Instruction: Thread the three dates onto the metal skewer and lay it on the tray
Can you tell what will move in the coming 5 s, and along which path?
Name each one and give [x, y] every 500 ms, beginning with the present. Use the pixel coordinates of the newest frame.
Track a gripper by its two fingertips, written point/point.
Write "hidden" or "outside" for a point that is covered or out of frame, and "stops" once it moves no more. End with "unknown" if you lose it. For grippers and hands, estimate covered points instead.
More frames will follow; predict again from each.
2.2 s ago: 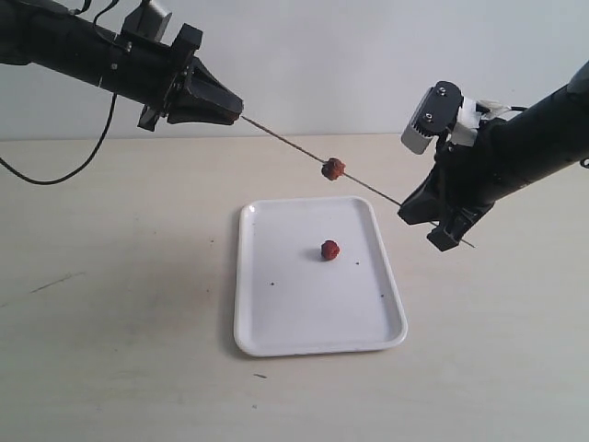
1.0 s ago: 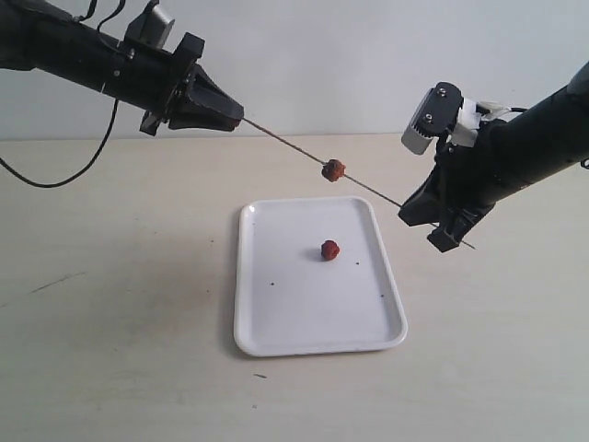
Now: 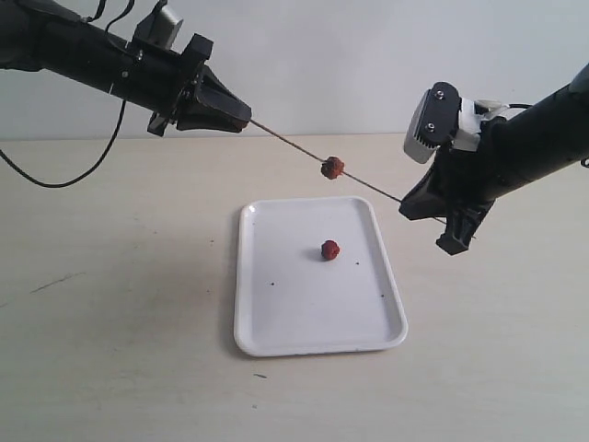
thin metal skewer: [357, 180] [348, 167] [345, 157] [341, 147] [332, 136] [328, 133] [353, 93] [352, 42] [398, 57] [398, 64] [427, 65]
red date: [332, 168] [324, 157] [322, 147] [317, 137] [308, 125] [305, 121] [333, 76] [335, 19] [383, 36] [382, 44] [412, 44]
red date: hidden hidden hidden hidden [270, 107] [265, 102] [303, 51] hidden [362, 6] [359, 16] [391, 16]
robot's left gripper: [246, 127]/[253, 118] [234, 121]/[241, 111] [247, 117]/[255, 108] [267, 114]/[274, 104] [274, 117]/[292, 91] [262, 114]/[281, 86] [262, 102]/[279, 75] [250, 131]/[265, 120] [287, 202]/[316, 214] [318, 204]/[313, 244] [349, 236]/[328, 273]
robot's right gripper: [401, 213]/[401, 212] [390, 191]/[391, 189] [391, 186]/[392, 185] [384, 172]/[384, 171] [377, 168]/[377, 167] [374, 164]/[374, 162] [386, 133]/[388, 132] [378, 92]/[379, 91] [419, 102]/[420, 101] [420, 108]/[422, 107] [463, 105]/[464, 105]

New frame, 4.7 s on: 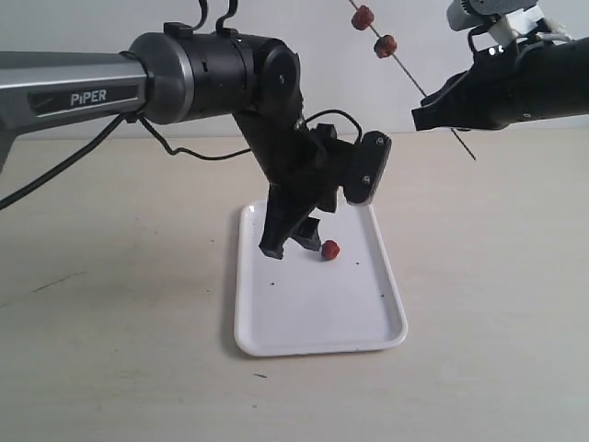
thin metal skewer: [401, 66] [445, 64] [441, 65] [438, 66] [436, 66] [436, 66] [436, 65] [436, 64] [433, 79] [426, 105] [399, 109]
red date: [386, 46] [430, 43] [426, 44] [422, 45] [420, 46] [420, 46] [420, 44] [420, 43] [414, 57] [403, 81] [375, 85]
red date: [363, 18] [410, 15] [406, 16] [402, 18] [399, 18] [399, 18] [399, 16] [399, 15] [393, 30] [381, 56] [351, 57]
red date: [329, 250] [329, 250] [329, 250] [329, 250] [329, 250] [329, 250] [330, 250] hidden hidden [313, 22] [285, 30]
robot's left gripper: [330, 212]/[315, 251] [347, 237]/[323, 272] [348, 238]/[325, 273] [348, 237]/[326, 271] [345, 242]/[328, 268] [344, 244]/[330, 267] [341, 247]/[331, 264] [360, 220]/[357, 240] [365, 123]/[373, 132] [311, 19]/[319, 7] [282, 31]/[291, 15]
robot's right gripper: [426, 108]/[427, 108] [462, 106]/[464, 106] [457, 108]/[458, 108] [456, 108]/[457, 108] [455, 108]/[456, 108] [455, 107]/[456, 107] [454, 105]/[456, 105] [454, 105]/[456, 104] [455, 114]/[457, 114] [442, 139]/[443, 139] [417, 144]/[418, 144]

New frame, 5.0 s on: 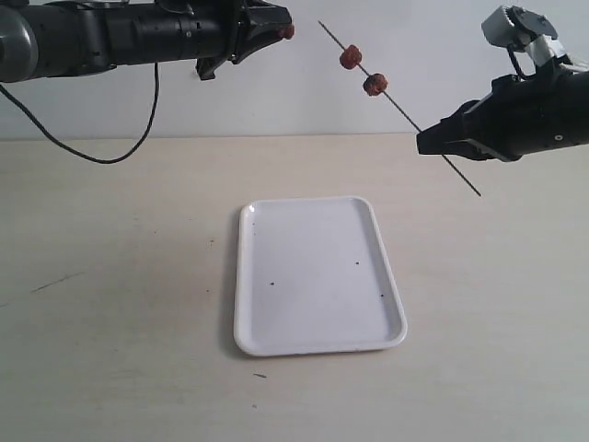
thin metal skewer: [399, 109] [382, 118] [372, 124] [375, 121] [373, 117] [370, 99] [371, 95] [372, 90] [373, 87] [374, 85] [373, 94]
red date: [375, 85] [357, 95] [347, 101] [350, 98] [349, 93] [349, 77] [351, 74] [353, 69] [354, 66] [354, 64] [353, 73]
red date: [351, 57] [330, 67] [320, 73] [323, 70] [324, 64] [324, 49] [329, 49] [333, 47] [335, 43] [335, 41] [333, 51]
red date: [285, 30] [277, 31] [274, 31] [283, 29] [294, 30] [316, 37] [322, 41] [328, 40] [330, 37] [329, 34] [325, 42]
robot's left gripper: [282, 31]/[291, 15] [267, 31]/[275, 14] [272, 32]/[280, 15] [283, 32]/[291, 14] [293, 34]/[301, 16] [314, 38]/[324, 21] [322, 42]/[332, 26] [327, 51]/[345, 20] [329, 51]/[348, 22] [336, 55]/[356, 28] [328, 90]/[356, 67]
robot's right gripper: [417, 144]/[418, 144] [396, 162]/[397, 162] [395, 160]/[396, 160] [396, 159]/[397, 159] [394, 154]/[395, 154] [392, 138]/[393, 138] [395, 134]/[396, 134] [396, 129]/[397, 129] stops

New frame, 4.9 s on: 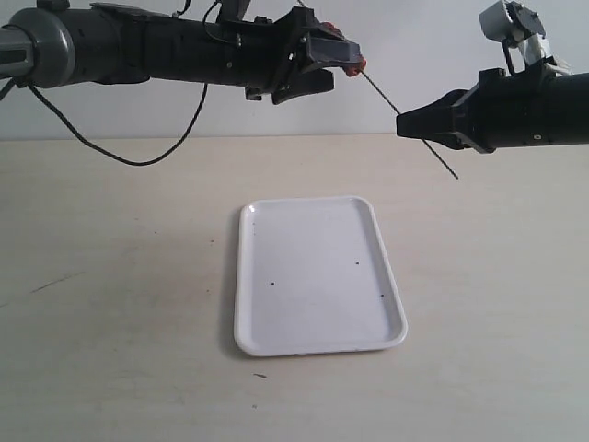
thin metal skewer: [374, 85] [370, 130] [354, 183] [334, 231] [329, 259] [320, 279] [313, 284] [309, 295] stops
red date: [354, 64] [346, 109] [331, 160] [320, 205] [322, 230] [315, 250] [308, 254] [303, 261] stops
red date: [334, 41] [327, 89] [316, 142] [311, 187] [316, 212] [310, 233] [304, 235] [298, 240] stops
red date: [327, 32] [319, 81] [310, 136] [309, 181] [318, 205] [312, 226] [306, 227] [299, 230] stops
robot's left gripper: [336, 81]/[363, 54] [307, 99]/[311, 96] [248, 105]/[249, 105] [189, 132]/[190, 132] [177, 126]/[177, 126] [177, 127]/[177, 127] [177, 127]/[177, 127] [183, 120]/[183, 120] outside outside outside
robot's right gripper: [396, 125]/[397, 125] [397, 137]/[398, 137] [377, 222]/[378, 222] [329, 264]/[330, 264] [324, 279]/[325, 280] [319, 305]/[324, 306] [302, 303]/[342, 308] [326, 234]/[345, 233] [445, 47]/[446, 47] [549, 4]/[550, 4] outside

